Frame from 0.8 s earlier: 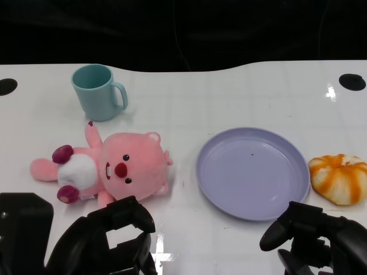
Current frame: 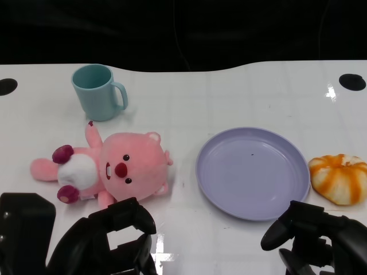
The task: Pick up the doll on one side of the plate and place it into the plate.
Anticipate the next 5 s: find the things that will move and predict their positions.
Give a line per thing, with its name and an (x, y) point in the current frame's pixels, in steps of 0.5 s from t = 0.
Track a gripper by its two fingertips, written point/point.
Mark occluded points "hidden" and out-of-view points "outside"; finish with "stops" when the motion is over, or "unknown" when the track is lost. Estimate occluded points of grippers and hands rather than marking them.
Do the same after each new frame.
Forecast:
pink plush doll: (109, 168) (109, 168) (109, 168) (109, 168) (109, 168) (109, 168) (108, 164) (107, 161) (114, 167) (122, 166) (164, 154)
left gripper: (144, 274)/(154, 233) (134, 243)/(140, 192) (123, 213)/(126, 152) (110, 186)/(112, 117) (97, 185)/(100, 119) (94, 187)/(103, 129) (92, 187)/(102, 146) (94, 184)/(100, 147) (102, 188)/(107, 144) (115, 188)/(107, 145) (156, 175)/(150, 130)
right gripper: (280, 250)/(263, 247) (278, 250)/(261, 248) (275, 251)/(258, 248) (274, 252)/(256, 249) (274, 252)/(256, 250) (273, 253)/(255, 251) (273, 253)/(255, 251) (274, 255)/(256, 253) (274, 255)/(256, 253) (274, 254)/(256, 252) (271, 255)/(253, 253)

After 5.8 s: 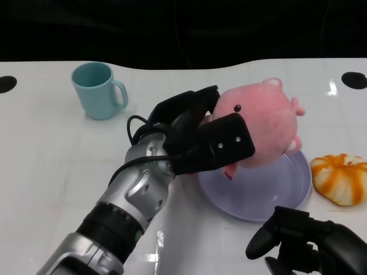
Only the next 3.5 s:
pink plush doll: (232, 136) (237, 144) (241, 152) (244, 156) stops
left gripper: (221, 155)/(218, 105) (224, 158)/(229, 103) (227, 162)/(239, 101) (224, 165)/(241, 107) (214, 167)/(231, 125) (195, 193)/(208, 159) (162, 257)/(165, 217) (142, 274)/(146, 239)

